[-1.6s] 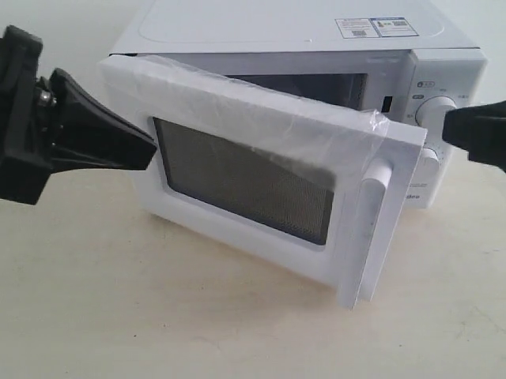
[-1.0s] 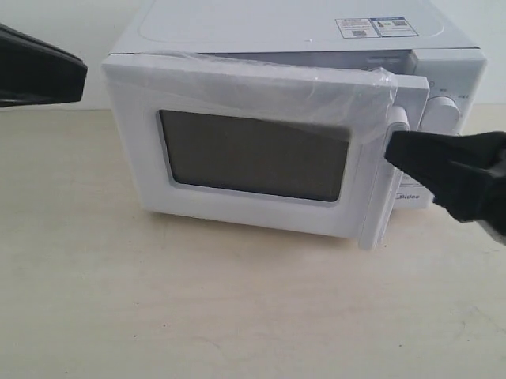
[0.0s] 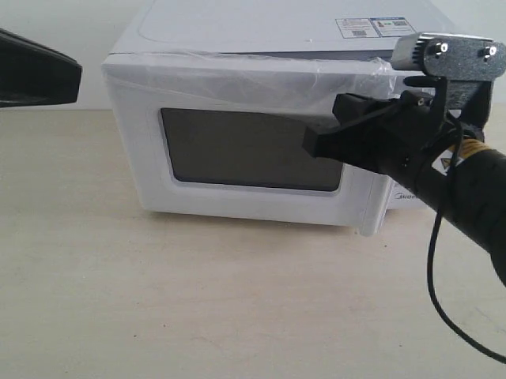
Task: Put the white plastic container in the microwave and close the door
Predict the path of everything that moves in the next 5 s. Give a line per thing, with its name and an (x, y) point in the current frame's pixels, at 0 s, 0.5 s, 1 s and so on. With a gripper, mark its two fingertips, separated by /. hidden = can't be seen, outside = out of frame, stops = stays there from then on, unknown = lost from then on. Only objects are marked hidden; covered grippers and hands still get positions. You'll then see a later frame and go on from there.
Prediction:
robot's left gripper: (84, 80)/(86, 83) (84, 81)/(86, 84) (84, 82)/(86, 84) (84, 82)/(86, 84) (84, 82)/(86, 85) (51, 65)/(53, 68) outside outside stops
robot's right gripper: (339, 101)/(339, 101) (338, 92)/(338, 92) (338, 94)/(338, 94) (359, 81)/(359, 81) (342, 82)/(342, 82) (389, 82)/(389, 82) outside outside outside stops

